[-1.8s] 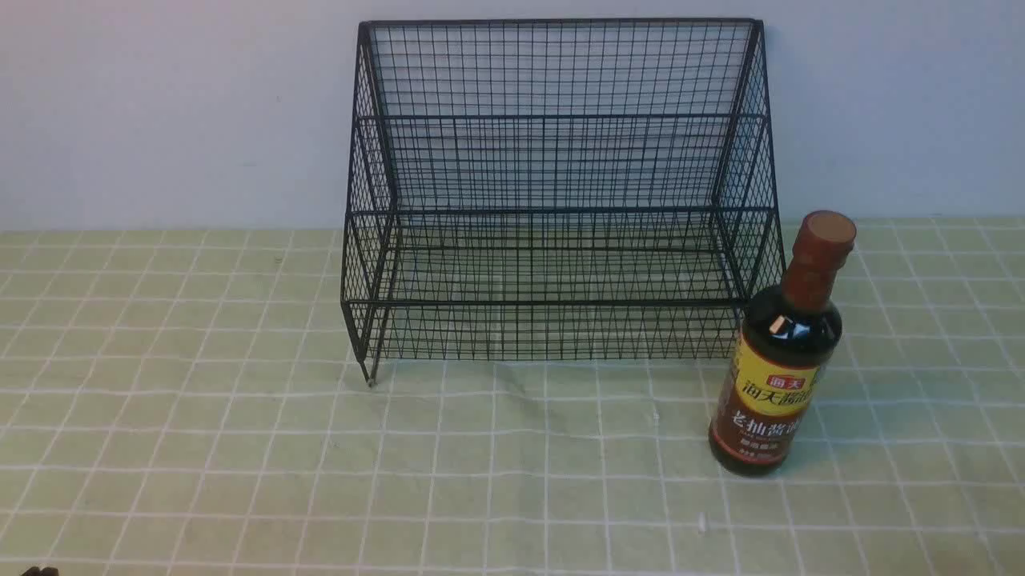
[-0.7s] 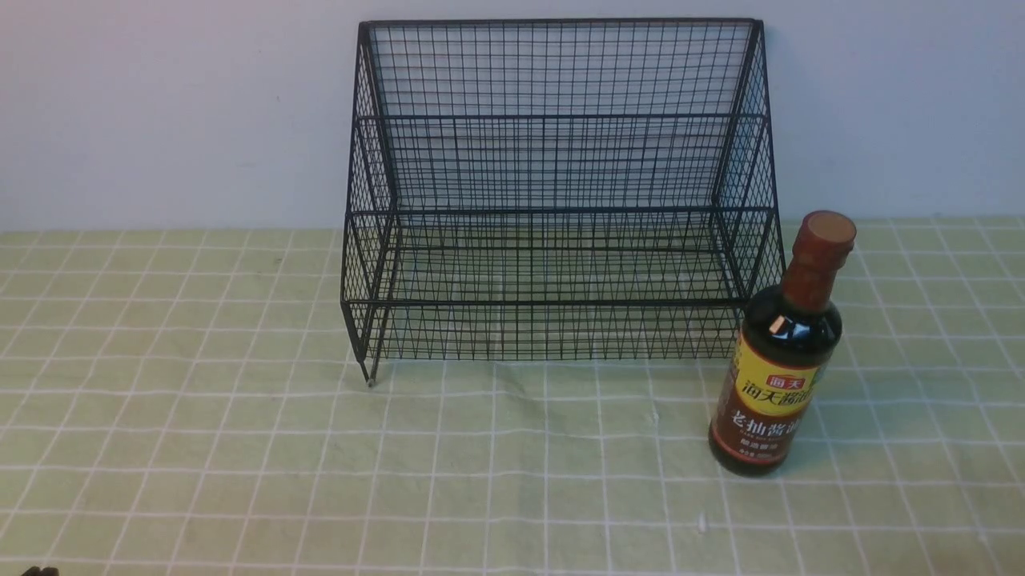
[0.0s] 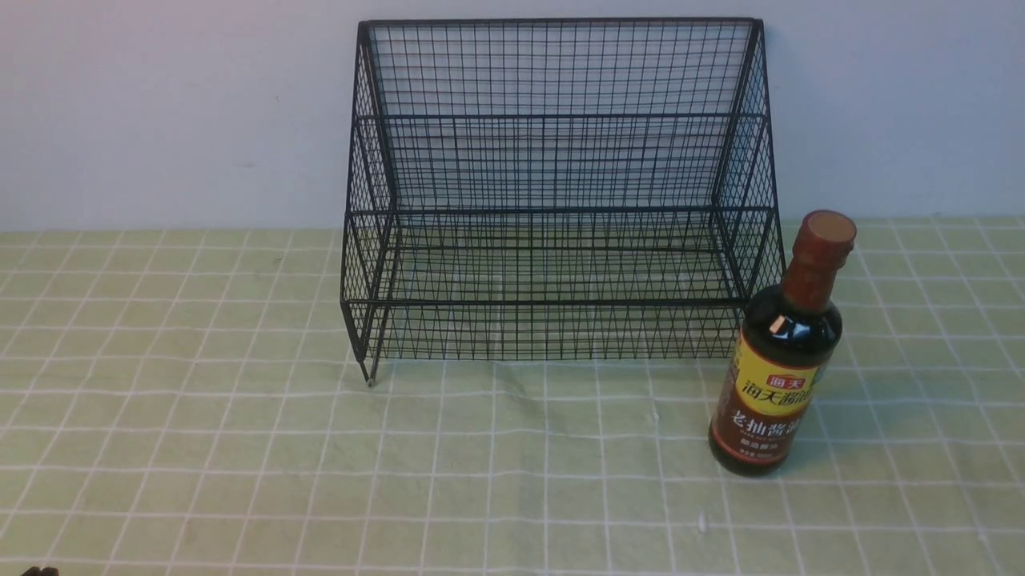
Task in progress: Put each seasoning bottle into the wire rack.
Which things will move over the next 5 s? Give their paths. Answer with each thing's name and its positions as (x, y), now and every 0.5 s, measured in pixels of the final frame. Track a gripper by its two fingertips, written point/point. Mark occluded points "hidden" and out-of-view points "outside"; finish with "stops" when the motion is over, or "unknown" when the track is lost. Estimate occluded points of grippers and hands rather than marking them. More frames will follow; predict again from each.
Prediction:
dark soy sauce bottle: (780, 354) (780, 354) (780, 354) (780, 354) (781, 354) (824, 244) (837, 116) (752, 68) (707, 106) (680, 164) (669, 177)
robot's right gripper: outside outside (836, 129)/(851, 125) (756, 228)/(832, 207) (760, 267)/(810, 250) (817, 179)/(856, 164) outside outside outside (645, 75)/(673, 64) (634, 96)/(666, 85)

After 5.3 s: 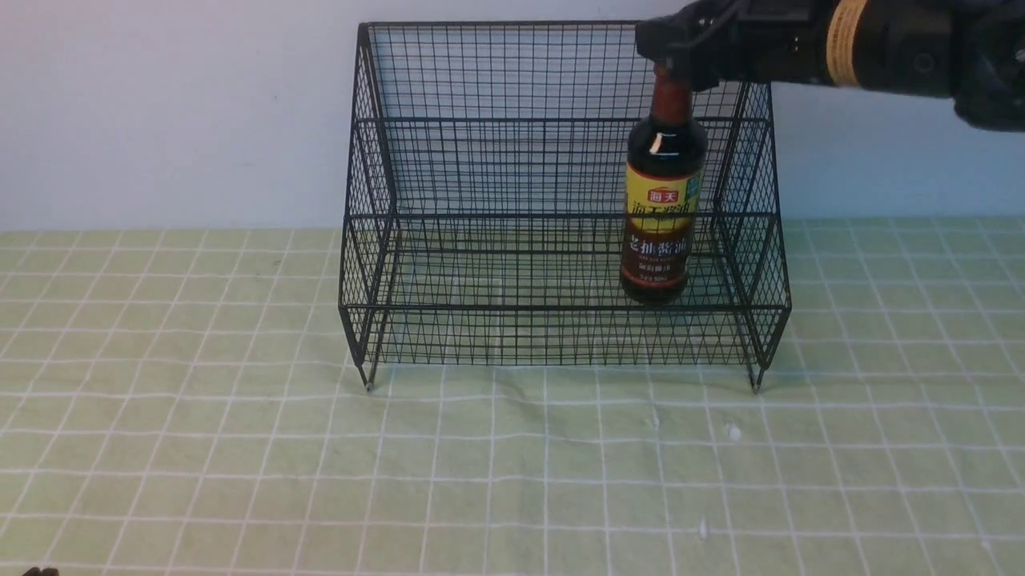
robot's right gripper: (644, 35)/(687, 20) outside outside (945, 123)/(945, 123) outside outside outside outside outside stops

